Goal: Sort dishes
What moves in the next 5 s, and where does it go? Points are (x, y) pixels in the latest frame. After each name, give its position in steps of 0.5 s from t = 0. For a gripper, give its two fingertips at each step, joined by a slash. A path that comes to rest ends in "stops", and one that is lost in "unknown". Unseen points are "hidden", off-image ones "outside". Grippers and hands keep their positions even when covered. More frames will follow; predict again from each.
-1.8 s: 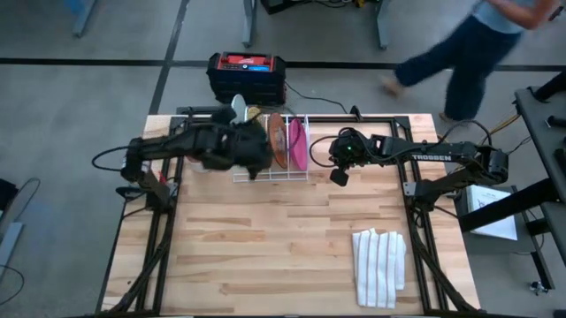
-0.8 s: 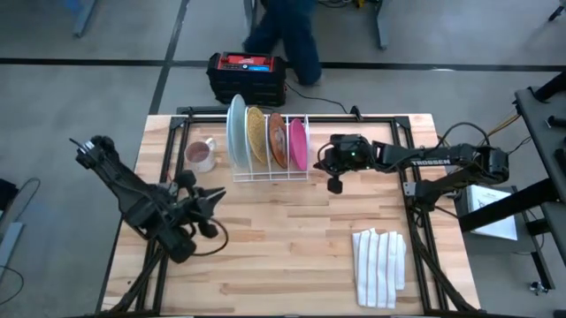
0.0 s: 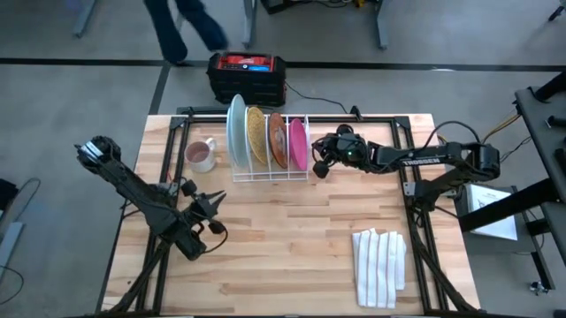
robot's left gripper: (225, 192)/(226, 194) (215, 165)/(217, 167) (217, 159)/(219, 161) (224, 171)/(226, 172) (228, 177)/(230, 179) (230, 176)/(230, 176) (232, 171)/(232, 171) (232, 170)/(232, 170) (231, 168)/(231, 168) (232, 169)/(232, 169) (227, 176)/(227, 176)

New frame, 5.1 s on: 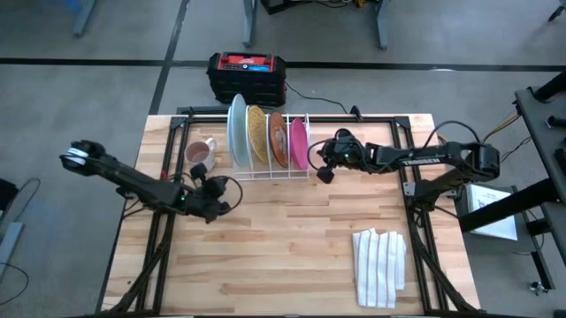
robot's left gripper: (227, 178)/(227, 178) (237, 193)/(237, 193) (217, 183)/(217, 183) (199, 149)/(199, 149) (179, 122)/(179, 122) (181, 115)/(181, 115) (186, 117)/(186, 117) (189, 120)/(189, 120) stops
robot's right gripper: (317, 152)/(317, 152) (323, 170)/(323, 170) (357, 180)/(357, 180) (358, 186)/(358, 186) stops

